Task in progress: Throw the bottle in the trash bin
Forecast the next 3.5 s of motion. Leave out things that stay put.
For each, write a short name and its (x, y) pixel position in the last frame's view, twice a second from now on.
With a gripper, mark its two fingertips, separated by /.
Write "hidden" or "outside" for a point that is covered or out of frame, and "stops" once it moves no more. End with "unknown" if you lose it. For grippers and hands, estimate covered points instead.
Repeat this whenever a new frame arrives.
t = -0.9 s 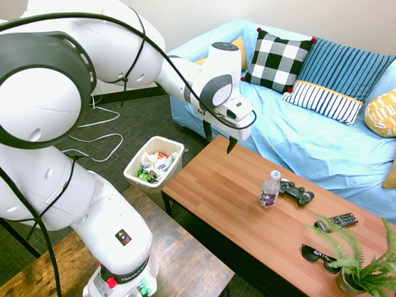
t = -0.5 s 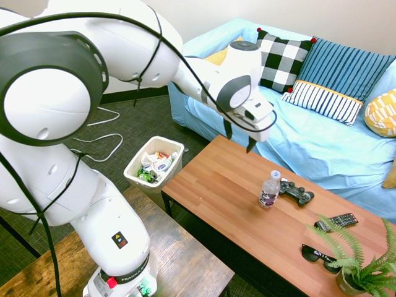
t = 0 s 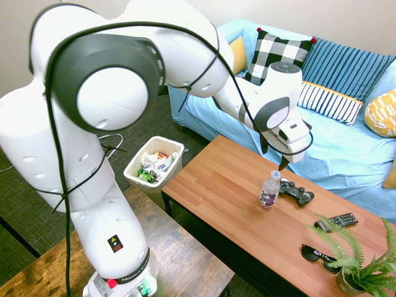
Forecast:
clear plastic water bottle: (270, 191) (270, 191) (270, 191) (270, 191) (270, 191) (236, 174) (197, 155) (160, 137)
gripper: (281, 169)/(267, 153) (281, 183)/(269, 167) (278, 189)/(266, 174) (279, 188)/(267, 173) (276, 184)/(270, 176) (263, 144)/(257, 139) (183, 117)/(178, 114) (153, 127)/(148, 126)

